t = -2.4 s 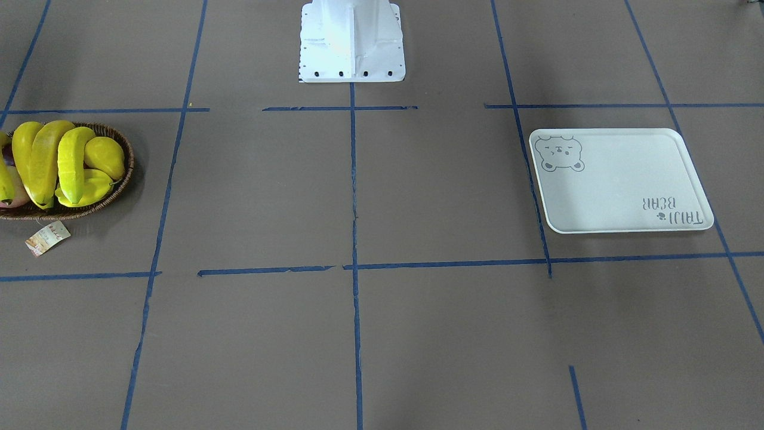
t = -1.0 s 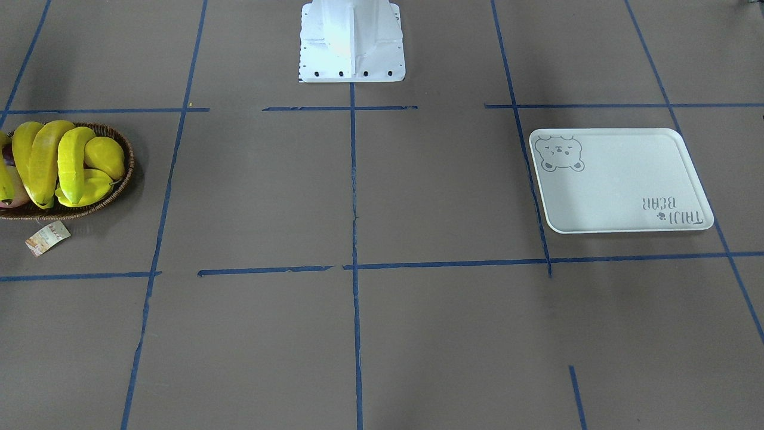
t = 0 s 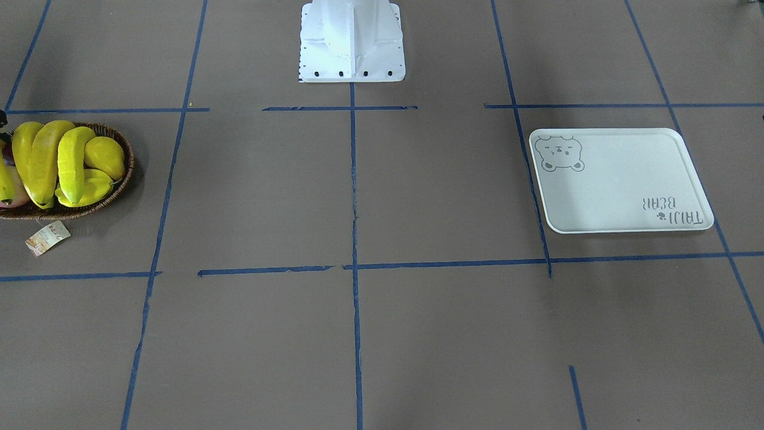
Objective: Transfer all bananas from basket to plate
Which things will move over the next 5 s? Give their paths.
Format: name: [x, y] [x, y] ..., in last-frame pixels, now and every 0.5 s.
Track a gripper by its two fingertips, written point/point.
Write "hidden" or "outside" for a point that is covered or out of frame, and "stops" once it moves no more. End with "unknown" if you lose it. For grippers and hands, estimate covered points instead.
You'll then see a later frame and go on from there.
small yellow banana: [4, 172] hidden hidden hidden [7, 172] [75, 162] [201, 144] [299, 131] [333, 131] [367, 131] [394, 130]
robot's left gripper: outside outside outside outside/[759, 122] outside outside/[744, 154] [671, 183]/[630, 172] [564, 180]/[523, 168] [506, 164]/[465, 155] [457, 158]/[416, 149] [429, 154]/[387, 145]
robot's right gripper: [12, 143]/outside [8, 152]/outside outside outside outside [99, 147]/[78, 153] [229, 133]/[209, 140] [317, 112]/[298, 118] [368, 124]/[350, 130] [392, 124]/[374, 131] [410, 117]/[391, 124]

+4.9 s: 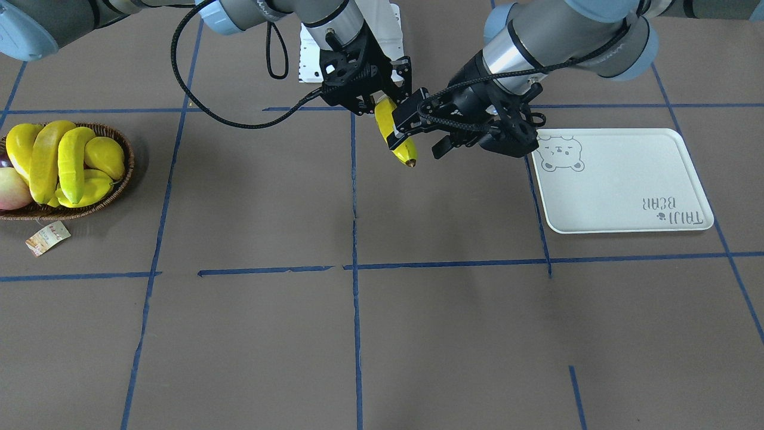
small yellow banana: [393, 130] [398, 128] [399, 128] [404, 131] [428, 147] [452, 163] [510, 173] [617, 174] [654, 176] [668, 178] [681, 180]
robot's left gripper: [433, 155]/[391, 146] [418, 152]/[383, 145] [411, 152]/[385, 147] [407, 152]/[391, 150] [409, 154]/[394, 151] [429, 172]/[415, 171] [522, 210]/[510, 213] [639, 204]/[628, 209] [685, 184]/[675, 189] [694, 184]/[684, 191] [699, 197]/[689, 203]
robot's right gripper: [407, 118]/[388, 125] [414, 115]/[395, 122] [414, 114]/[395, 121] [415, 114]/[395, 122] [425, 104]/[380, 122] [421, 99]/[375, 117] [386, 98]/[341, 114] [336, 127]/[288, 132] [283, 139]/[232, 144] stops

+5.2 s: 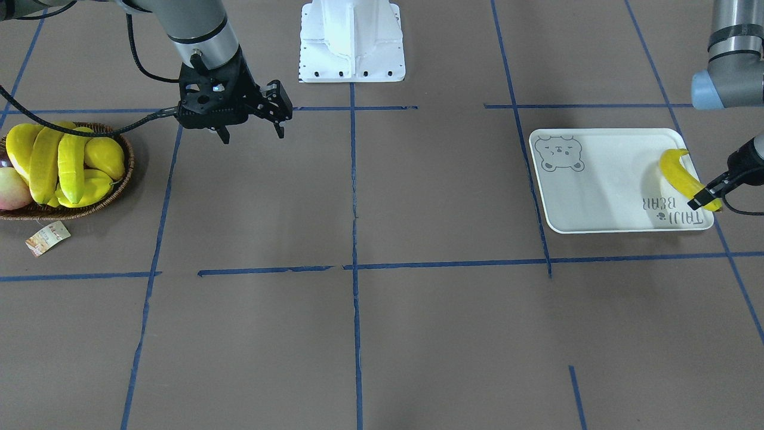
robot's left gripper: [700, 200]/[690, 206] [717, 198]/[690, 211] [708, 196]/[675, 202] [698, 192]/[663, 194] [694, 191]/[659, 193] [692, 189]/[657, 191] stops
robot's right gripper: [280, 136]/[229, 142] [280, 135]/[229, 140] [236, 126]/[184, 133] [150, 116]/[96, 125] [91, 108]/[37, 119] [64, 117]/[15, 130] [46, 129]/[3, 143] [40, 133]/outside [39, 136]/outside [41, 143]/[8, 154] [42, 143]/[15, 152]

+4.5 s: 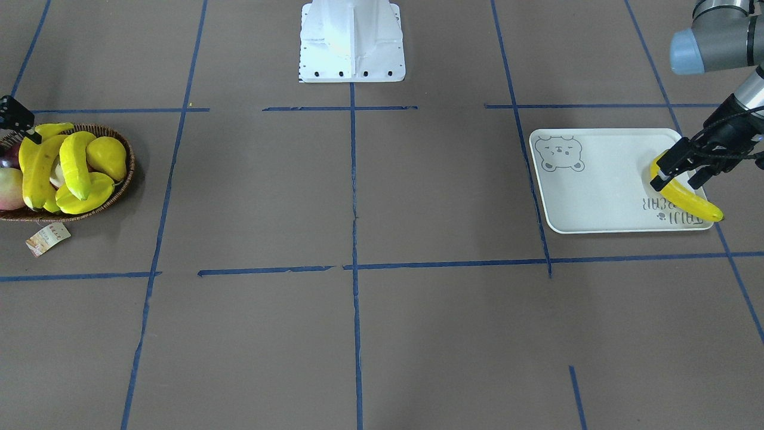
large yellow banana: [33, 160] [33, 159] [33, 158] [33, 157] [31, 156] [28, 155] [25, 155] [22, 155] [17, 163] [11, 174] [9, 181]
robot's right gripper: [41, 143]/[7, 154] [42, 144]/[15, 153] [45, 140]/[19, 149] [41, 135]/[15, 141] [50, 134]/[24, 139] [51, 136]/[31, 140] [41, 135]/[23, 139] [23, 133]/[5, 137] [6, 125]/outside outside outside

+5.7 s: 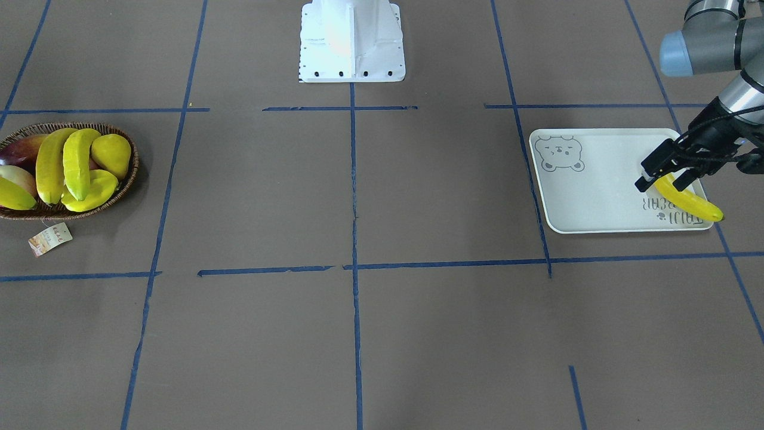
large yellow banana: [6, 192] [94, 192] [174, 190] [237, 182] [299, 174] [335, 165] [347, 153] [352, 149] [357, 146] [390, 156] [441, 175]
robot's left gripper: [674, 189]/[639, 190] [627, 197]/[595, 200] [544, 190]/[515, 196] [459, 176]/[441, 200] [429, 167]/[413, 198] [392, 154]/[377, 188] [379, 155]/[363, 190] [373, 151]/[355, 185] [366, 158]/[357, 177] [368, 162]/[361, 177] [401, 178]/[396, 193]
robot's right gripper: outside [39, 147]/[22, 156] [174, 165]/[155, 172] [259, 162]/[240, 169] [305, 146]/[286, 154] [331, 131]/[312, 140] [342, 122]/[323, 133] [350, 118]/[330, 129] [353, 116]/[333, 127] [362, 102]/[320, 127] [359, 98]/[313, 124]

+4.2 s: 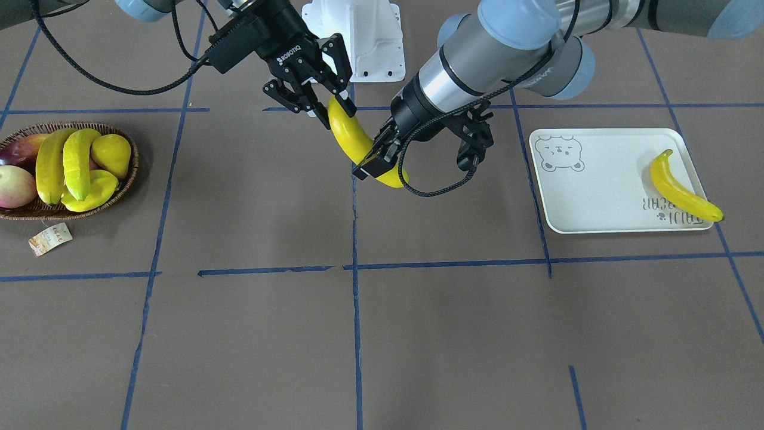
large yellow banana: [358, 145] [409, 163] [460, 182] [514, 196] [579, 194] [620, 193] [640, 195] [660, 196] [643, 199] [633, 201] [632, 201]
robot's left gripper: [366, 160]/[358, 176] [372, 164]/[365, 179] [430, 189]/[425, 204] [522, 215]/[517, 230] [589, 213]/[583, 226] [640, 198]/[630, 207] [670, 197]/[660, 207] [664, 203]/[656, 213] [657, 197]/[642, 214] [649, 179]/[623, 192] [594, 175]/[564, 178]
robot's right gripper: [354, 115]/[333, 127] [363, 99]/[318, 126] [347, 101]/[301, 124] [301, 125]/[252, 140] [247, 126]/[193, 132] [191, 136]/[134, 141] [160, 137]/[102, 144] [159, 136]/[102, 144] [157, 134]/[100, 141] [149, 128]/[92, 135] [125, 124]/[71, 132]

